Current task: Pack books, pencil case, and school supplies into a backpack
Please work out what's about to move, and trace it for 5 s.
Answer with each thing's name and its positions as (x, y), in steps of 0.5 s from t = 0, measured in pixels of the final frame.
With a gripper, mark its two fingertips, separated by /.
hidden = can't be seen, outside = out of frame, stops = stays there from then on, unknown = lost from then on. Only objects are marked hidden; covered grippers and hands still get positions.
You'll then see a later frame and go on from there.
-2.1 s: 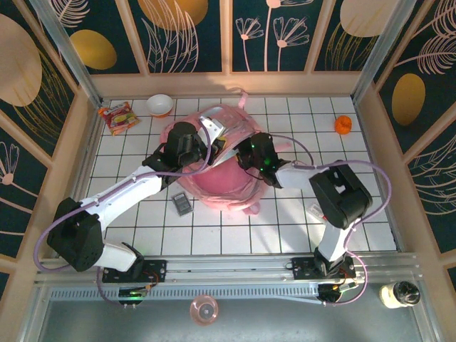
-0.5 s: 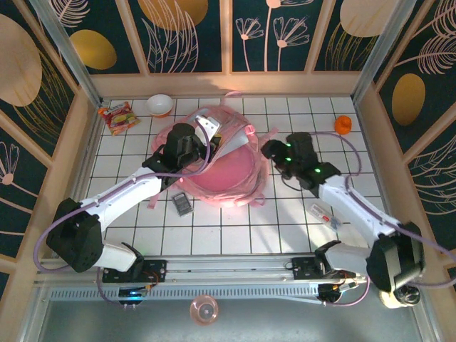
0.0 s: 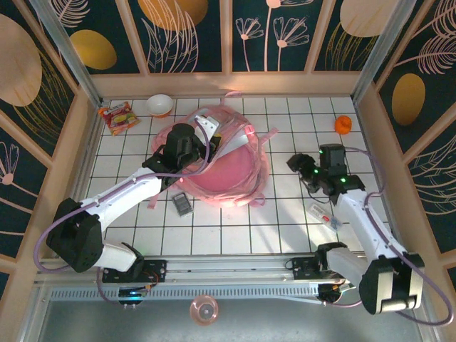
white book: (227, 145) (226, 146) (225, 146) (220, 149) (212, 155) (207, 159) hidden hidden hidden hidden hidden
small clear stationery case with red label: (325, 217) (325, 217) (325, 217) (325, 217) (325, 217) (325, 217) (325, 217) (325, 217) (325, 217) (315, 195) (311, 188)
robot's right gripper: (290, 164)/(301, 176) (241, 143)/(250, 154) (226, 136)/(236, 148) (234, 146)/(242, 155) (232, 155)/(239, 163) (213, 139)/(216, 144) (221, 142)/(229, 151) (266, 162)/(278, 171) (312, 203)/(324, 216) (304, 186)/(315, 198) (301, 161)/(315, 168)

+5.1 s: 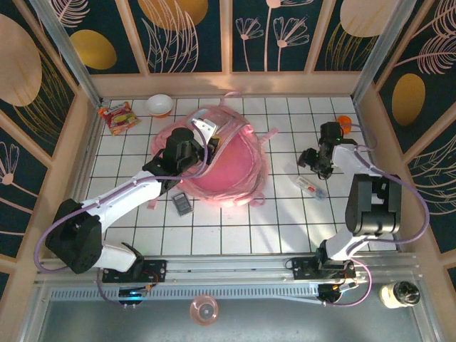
small clear stationery case with red label: (311, 187) (309, 188) (307, 190) (305, 184) (305, 180) (304, 179) (303, 177) (304, 178) (301, 177) (263, 165) (233, 164)
robot's right gripper: (303, 166)/(317, 172) (306, 179)/(319, 189) (298, 186)/(313, 194) (297, 176)/(311, 185) (301, 176)/(315, 186) (302, 174)/(315, 186) (301, 164)/(314, 175) (298, 176)/(311, 182) (298, 177)/(306, 180) (263, 148)/(269, 152) (230, 160)/(238, 167)

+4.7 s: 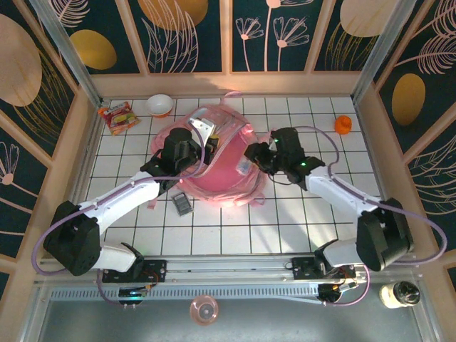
small clear stationery case with red label: (247, 160) (224, 167) hidden hidden hidden hidden hidden hidden hidden hidden hidden
robot's left gripper: (215, 134)/(215, 135) (215, 134)/(215, 134) (204, 136)/(219, 144) (167, 154)/(182, 152) (173, 162)/(185, 159) (171, 169)/(184, 166) (177, 173)/(183, 171) (178, 172)/(179, 172) (175, 172)/(175, 172) (173, 173)/(174, 173) (171, 175)/(173, 174)
robot's right gripper: (246, 153)/(251, 158) (226, 154)/(235, 163) (254, 151)/(264, 159) (246, 173)/(257, 179) (236, 177)/(247, 182) (233, 178)/(244, 182) (232, 178)/(244, 182) (233, 178)/(245, 183) (230, 186)/(235, 190) (230, 181)/(230, 181) (231, 180)/(231, 180)

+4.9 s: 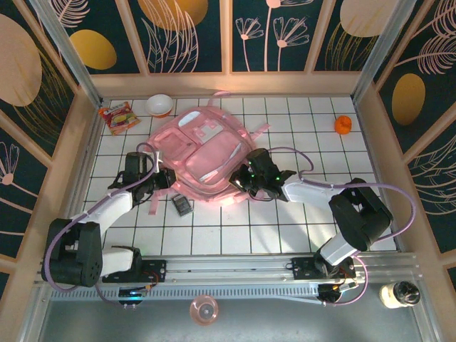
robot's left gripper: (171, 174)/(174, 174) (170, 178)/(173, 177) (175, 179)/(176, 179) (201, 190)/(202, 190) (213, 185)/(220, 193) (204, 164)/(211, 184) (213, 155)/(220, 174) (218, 169)/(218, 169) (219, 164)/(219, 165) stops
robot's right gripper: (231, 180)/(231, 180) (231, 180)/(231, 180) (231, 179)/(231, 179) (231, 172)/(231, 172) (231, 168)/(231, 168) (239, 160)/(239, 160) (238, 160)/(238, 160) (240, 155)/(244, 156) (232, 185)/(238, 183) (227, 189)/(234, 187) (224, 186)/(228, 185)

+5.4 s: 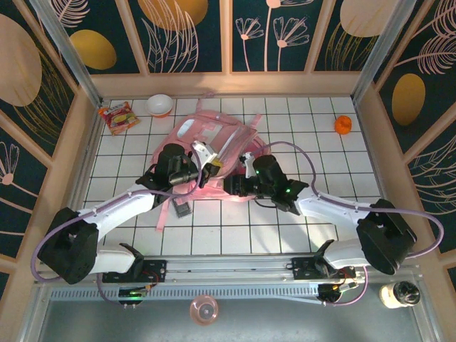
robot's left gripper: (220, 161)/(220, 161) (224, 154)/(224, 154) (225, 154)/(225, 154) (224, 155)/(225, 155) (211, 161)/(220, 179) (211, 172)/(215, 188) (215, 174)/(215, 174) (216, 173)/(216, 173) (217, 172)/(217, 172) (218, 171)/(218, 171) (200, 156)/(212, 167)
robot's right gripper: (223, 183)/(230, 182) (227, 183)/(237, 183) (233, 175)/(238, 175) (242, 175)/(242, 175) (242, 178)/(242, 178) (243, 179)/(249, 180) (239, 184)/(247, 184) (233, 182)/(242, 181) (239, 180)/(244, 180) (249, 177)/(249, 177) (252, 184)/(252, 184)

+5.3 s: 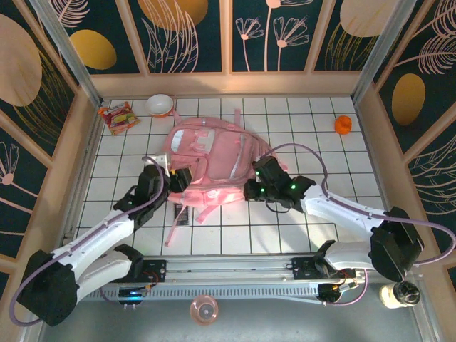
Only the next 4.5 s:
pink backpack: (219, 161) (227, 158) (233, 154) (232, 153) (232, 154) (232, 154) (232, 155) (234, 156) (236, 156) (231, 155)
robot's left gripper: (174, 171)/(186, 169) (182, 160)/(193, 153) (189, 153)/(198, 145) (206, 179)/(211, 172) (208, 172)/(208, 172) (199, 167)/(199, 167) (190, 153)/(192, 152) (188, 167)/(193, 161) (199, 178)/(203, 173) (191, 167)/(191, 167)
robot's right gripper: (246, 190)/(246, 190) (228, 200)/(228, 200) (218, 189)/(218, 189) (217, 190)/(217, 190) (224, 190)/(224, 190) (245, 186)/(245, 186) (224, 193)/(224, 193) (214, 191)/(214, 191) (212, 191)/(212, 191) (233, 187)/(233, 187)

